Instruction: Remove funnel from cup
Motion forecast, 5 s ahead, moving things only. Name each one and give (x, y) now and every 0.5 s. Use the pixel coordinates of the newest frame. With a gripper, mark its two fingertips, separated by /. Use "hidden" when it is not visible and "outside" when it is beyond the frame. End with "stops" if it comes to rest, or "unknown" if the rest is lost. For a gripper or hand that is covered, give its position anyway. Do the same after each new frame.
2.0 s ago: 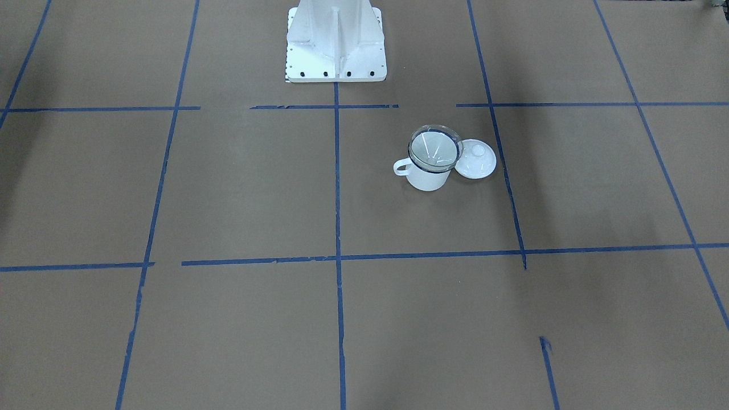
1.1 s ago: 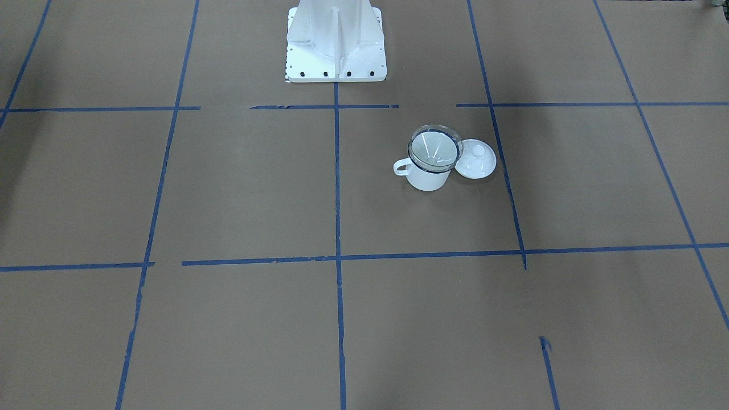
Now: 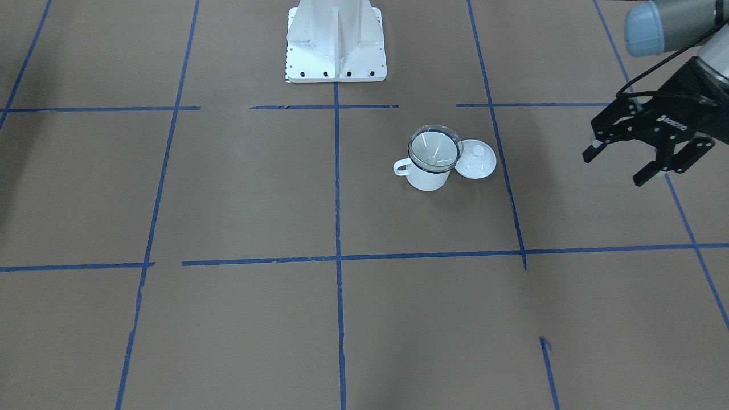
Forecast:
clear funnel: (435, 148) (435, 148) (435, 148) (435, 148) (435, 148) (434, 147) (432, 146) (440, 138) (450, 152) (461, 194) (476, 251)
robot's left gripper: (635, 183)/(587, 162) (535, 174)/(494, 156) (470, 158)/(427, 152) (436, 141)/(395, 140) (433, 142)/(395, 143) (415, 146)/(399, 147) (406, 148)/(405, 148) (410, 144)/(409, 144) (427, 124)/(426, 124) (443, 180)/(442, 181) (473, 281)/(473, 282)

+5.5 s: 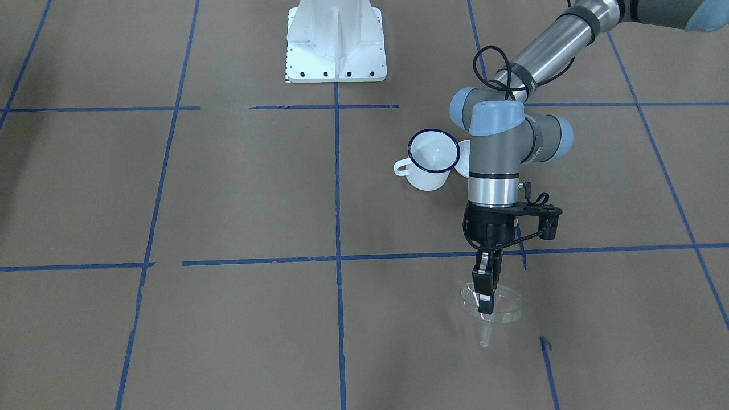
clear funnel: (490, 306) (489, 313) (488, 320) (486, 326) stops
robot's left gripper: (488, 323)/(488, 324) (491, 326)/(488, 332) (496, 296)/(470, 310) (528, 226)/(487, 219) (569, 171)/(529, 157) (554, 160)/(515, 150) (511, 154)/(473, 146) (495, 157)/(464, 151) (491, 158)/(467, 153) stops

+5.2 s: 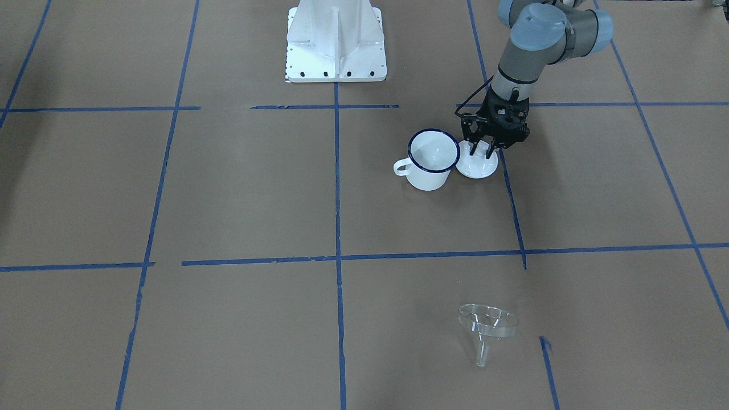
white lid with knob: (477, 158) (480, 143) (471, 135) (438, 144) stops
robot's left gripper: (485, 157)/(471, 154) (505, 144)/(489, 141) (481, 130)/(465, 127) (448, 142)/(432, 140) (443, 142)/(427, 140) (444, 143)/(429, 142) (446, 145)/(430, 144) (446, 145)/(430, 144) (446, 146)/(430, 145) (446, 147)/(431, 146) (453, 146)/(426, 144)

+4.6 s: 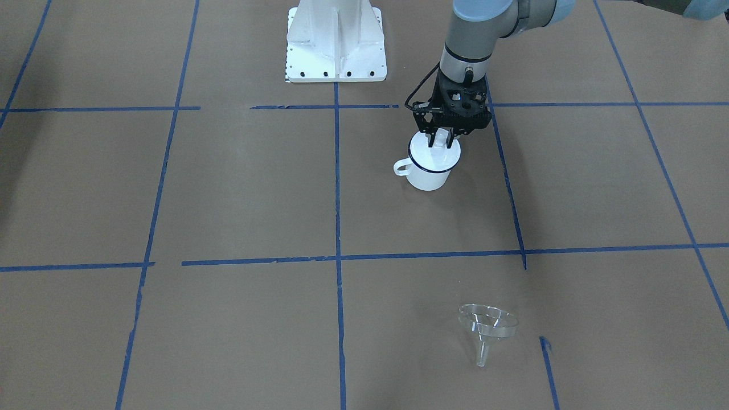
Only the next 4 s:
robot's left gripper: (446, 147)/(431, 146) (459, 145)/(424, 142) (547, 161)/(500, 147) (683, 162)/(637, 154) outside/(721, 135) outside stops

